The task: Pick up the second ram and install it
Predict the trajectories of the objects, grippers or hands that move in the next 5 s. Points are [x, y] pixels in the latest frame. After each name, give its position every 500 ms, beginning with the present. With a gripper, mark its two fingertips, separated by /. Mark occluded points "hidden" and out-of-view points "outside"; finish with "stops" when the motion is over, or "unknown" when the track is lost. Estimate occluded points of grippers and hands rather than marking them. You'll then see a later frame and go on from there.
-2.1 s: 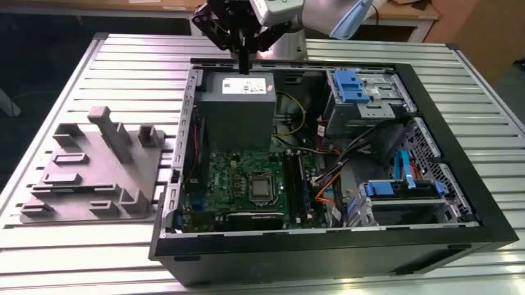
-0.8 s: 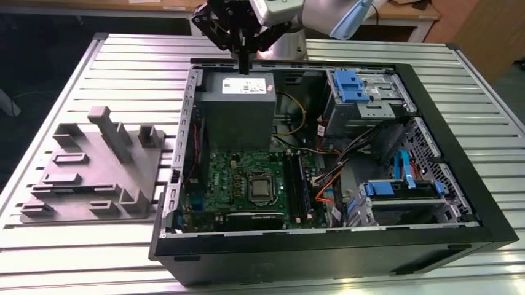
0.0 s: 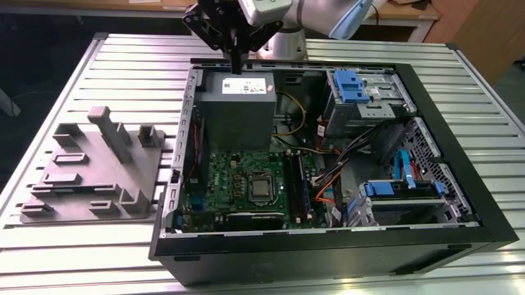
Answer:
gripper: [238, 71]/[238, 71] [231, 71]/[231, 71] [222, 71]/[222, 71] [214, 71]/[214, 71] [205, 71]/[205, 71] [197, 71]/[197, 71] [190, 71]/[190, 71] [182, 71]/[182, 71] [174, 72]/[174, 72] [168, 72]/[168, 72] [162, 72]/[162, 72]

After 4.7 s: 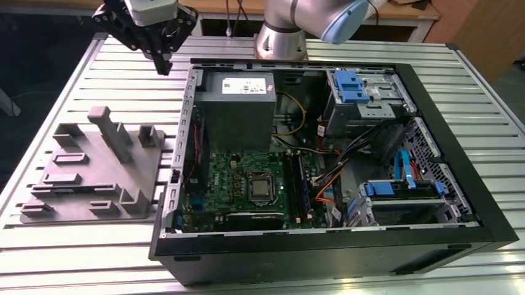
gripper: [166, 72]/[166, 72] [159, 72]/[159, 72] [153, 72]/[153, 72] [148, 72]/[148, 72] [141, 72]/[141, 72] [131, 72]/[131, 72] [125, 75]/[125, 75] [121, 78]/[121, 78] [117, 80]/[117, 80] [114, 81]/[114, 81] [110, 82]/[110, 82]

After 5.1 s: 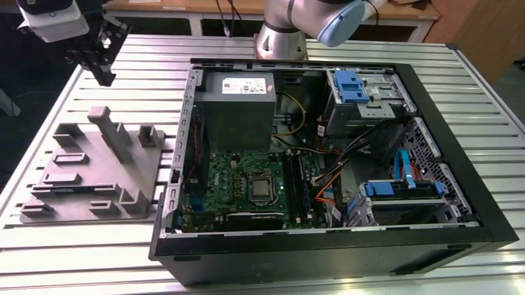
gripper: [109, 83]/[109, 83] [105, 85]/[105, 85] [102, 89]/[102, 89] [98, 92]/[98, 92] [94, 96]/[94, 96] [90, 101]/[90, 101] [85, 106]/[85, 106] [80, 110]/[80, 110] [76, 115]/[76, 115] [73, 119]/[73, 119] [70, 123]/[70, 123]

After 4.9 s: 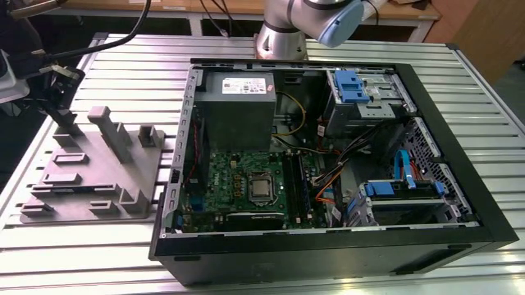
gripper: [70, 122]/[70, 122] [67, 127]/[67, 127] [65, 131]/[65, 131] [63, 135]/[63, 135] [62, 140]/[62, 140] [60, 144]/[60, 144] stops

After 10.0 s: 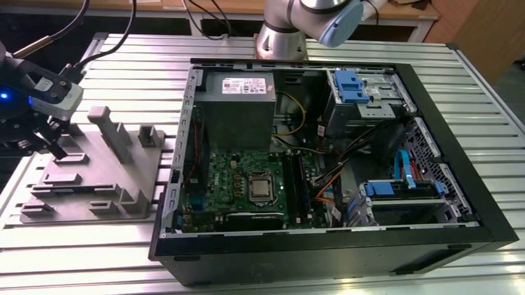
gripper: [61, 155]/[61, 155] [62, 156]/[62, 156] [62, 158]/[62, 158] [63, 159]/[63, 159] [63, 160]/[63, 160] [64, 162]/[64, 162] [64, 163]/[64, 163] [64, 165]/[64, 165] [62, 169]/[62, 169] [62, 172]/[62, 172] [63, 174]/[63, 174]

